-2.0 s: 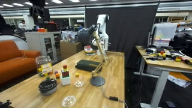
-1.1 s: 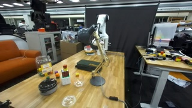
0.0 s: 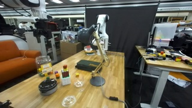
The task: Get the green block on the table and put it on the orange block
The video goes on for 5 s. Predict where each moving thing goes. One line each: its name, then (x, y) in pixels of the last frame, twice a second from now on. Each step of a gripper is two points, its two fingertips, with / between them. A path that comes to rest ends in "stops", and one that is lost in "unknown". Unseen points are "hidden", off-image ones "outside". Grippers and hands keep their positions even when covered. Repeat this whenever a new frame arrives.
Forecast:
gripper: (49, 44)/(41, 43) (48, 55)/(40, 54) (48, 58)/(42, 57) (48, 62)/(42, 60) (43, 67)/(40, 64) (44, 68)/(40, 64) (49, 72)/(47, 68) (48, 76)/(48, 71) (47, 78)/(47, 74) (49, 78)/(48, 74) (49, 80)/(49, 76)

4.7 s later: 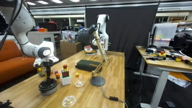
small green block: (48, 78) (48, 78) (49, 78) (49, 74) (50, 68) (52, 69) (54, 70) (55, 70) (55, 71) stops
gripper: (49, 79)/(49, 74) (49, 80)/(49, 77) (50, 79)/(50, 77) (51, 74)/(50, 73) (51, 68)/(50, 67) (53, 70)/(52, 69) (56, 70)/(55, 69) (56, 71)/(56, 70) (56, 72)/(56, 71) stops

